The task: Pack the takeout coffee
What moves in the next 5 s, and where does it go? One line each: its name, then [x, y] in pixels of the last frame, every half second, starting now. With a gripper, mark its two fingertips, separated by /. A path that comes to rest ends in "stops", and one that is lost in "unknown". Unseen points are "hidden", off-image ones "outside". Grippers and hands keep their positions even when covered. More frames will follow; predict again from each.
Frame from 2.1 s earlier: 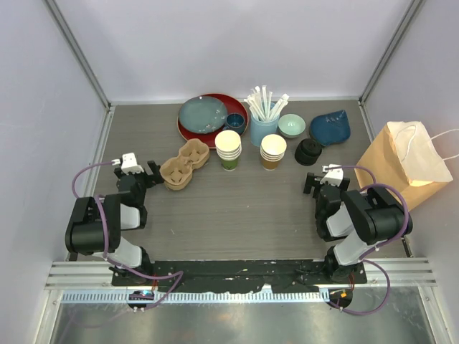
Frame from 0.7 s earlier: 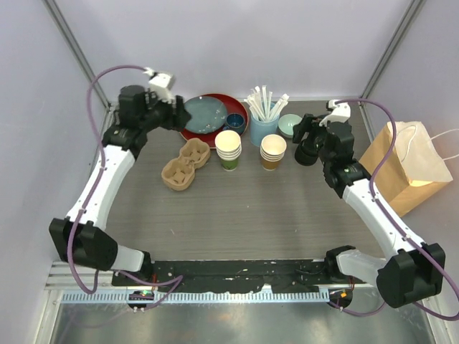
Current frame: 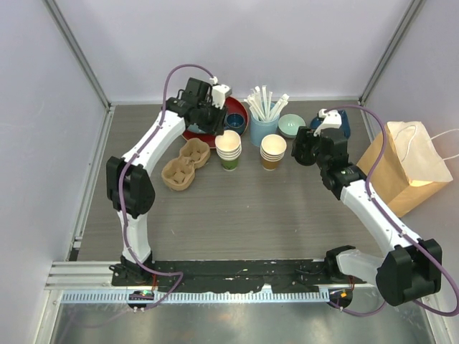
brown paper cup: [273, 149] [273, 149] [273, 149] [273, 149] [273, 149] [262, 142] [262, 141] hidden hidden hidden hidden
stack of brown paper cups: [273, 153] [273, 153] [273, 153] [273, 153] [273, 153] [262, 147] stops
robot's left gripper: [218, 130]/[223, 133] [219, 132]/[222, 134] [221, 136]/[221, 136] [222, 137]/[222, 137] [223, 134]/[223, 134] [223, 136]/[223, 136] stops
robot's right gripper: [294, 143]/[315, 144] [293, 144]/[313, 145] [292, 145]/[312, 145] [289, 146]/[310, 145] [282, 150]/[301, 149] [249, 148]/[261, 147] [248, 145]/[259, 146] [241, 149]/[250, 150] [240, 149]/[249, 150] [239, 150]/[248, 151] [243, 150]/[254, 150]

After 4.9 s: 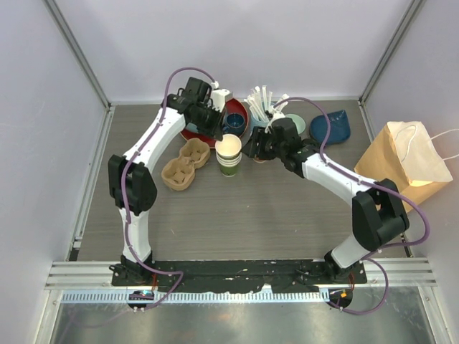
green paper cup: [229, 150] [227, 138] [224, 161] [220, 185] [220, 193] stops
robot's left gripper: [221, 139]/[221, 139] [219, 126]/[219, 126] [211, 125]/[211, 125] [212, 181]/[212, 181] [216, 179]/[216, 180] [215, 176]/[217, 178] [209, 162]/[216, 170] stops
robot's right gripper: [242, 151]/[253, 151] [248, 143]/[260, 143] [261, 135]/[276, 135] [267, 136]/[282, 136] [272, 134]/[287, 134] [274, 127]/[282, 127] [273, 131]/[278, 131] [268, 132]/[273, 131] [268, 138]/[273, 137] [270, 138]/[271, 138] [271, 133]/[272, 133]

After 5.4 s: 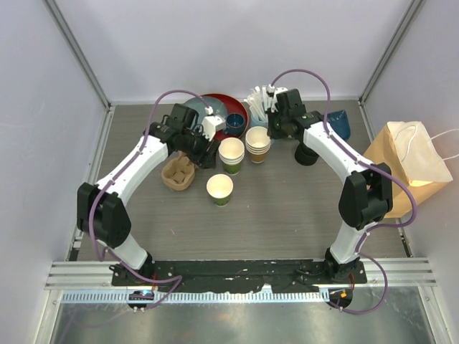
brown paper cup: [258, 141] [266, 152] [270, 139] [262, 159] [254, 184] [255, 191] stops
stack of brown paper cups: [258, 146] [265, 158] stops
robot's left gripper: [208, 159]/[215, 166] [238, 152]/[243, 155] [244, 152]/[251, 156] [206, 128]/[216, 134] [173, 148]/[184, 151] [171, 146]/[182, 150] [171, 146]/[182, 150] stops
robot's right gripper: [270, 134]/[270, 134] [277, 145]/[277, 145] [280, 138]/[281, 138] [276, 135]/[277, 134] [266, 179]/[267, 179] [265, 183]/[266, 182] [264, 165]/[278, 159] [298, 146]/[304, 144] [300, 144]/[306, 140] [302, 150]/[308, 146] [304, 152]/[308, 149]

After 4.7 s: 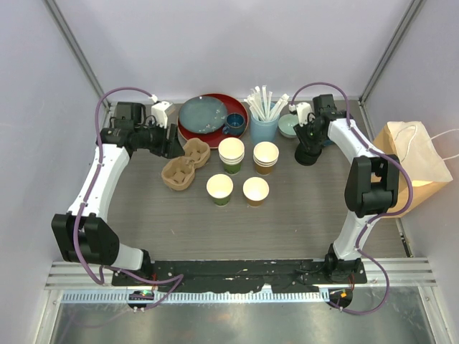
black cup lid: [310, 148] [310, 148] [313, 145] [280, 133] [220, 165] [219, 182] [219, 185] [219, 188] stops
robot's left gripper: [174, 148]/[184, 152] [174, 148]/[185, 153] [175, 149]/[185, 153] [175, 150]/[185, 154] [168, 150]/[178, 153] [165, 150]/[175, 153] [165, 150]/[175, 153] [165, 150]/[175, 153] [166, 150]/[176, 153] [167, 151]/[177, 154] [188, 169]/[194, 171]
robot's right gripper: [303, 150]/[309, 146] [304, 153]/[308, 151] [307, 148]/[307, 148] [288, 132]/[288, 132] [216, 167]/[216, 167] [214, 187]/[214, 187] [215, 191]/[215, 191] [215, 193]/[215, 193] [213, 199]/[213, 199] [210, 196]/[214, 190] [214, 190]/[220, 182]

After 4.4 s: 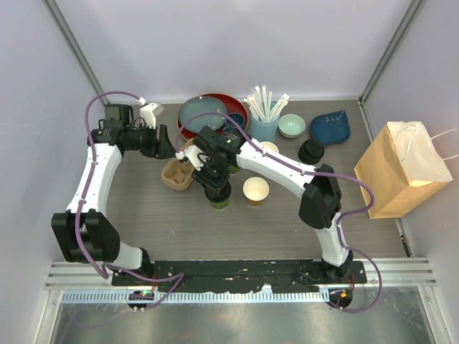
black cup lid: [312, 150] [312, 150] [312, 150] [312, 150] [312, 150] [312, 150] [311, 143] [309, 133] [288, 143] [264, 173] [257, 185]
robot's left gripper: [167, 151]/[177, 154] [185, 166]/[191, 168] [193, 174]/[199, 177] [193, 174]/[199, 178] [192, 174]/[199, 178] [192, 174]/[199, 178] [192, 175]/[199, 178] [192, 175]/[199, 178] [190, 173]/[198, 177] [185, 171]/[193, 175] [184, 170]/[193, 174]
robot's right gripper: [211, 197]/[214, 192] [212, 189]/[218, 181] [273, 145]/[286, 140] [311, 151]/[321, 143] [310, 155]/[317, 146] [310, 155]/[314, 149] [312, 152]/[313, 152] [315, 141]/[315, 141] [287, 136]/[287, 136] [254, 183]/[254, 183] [251, 187]/[251, 186]

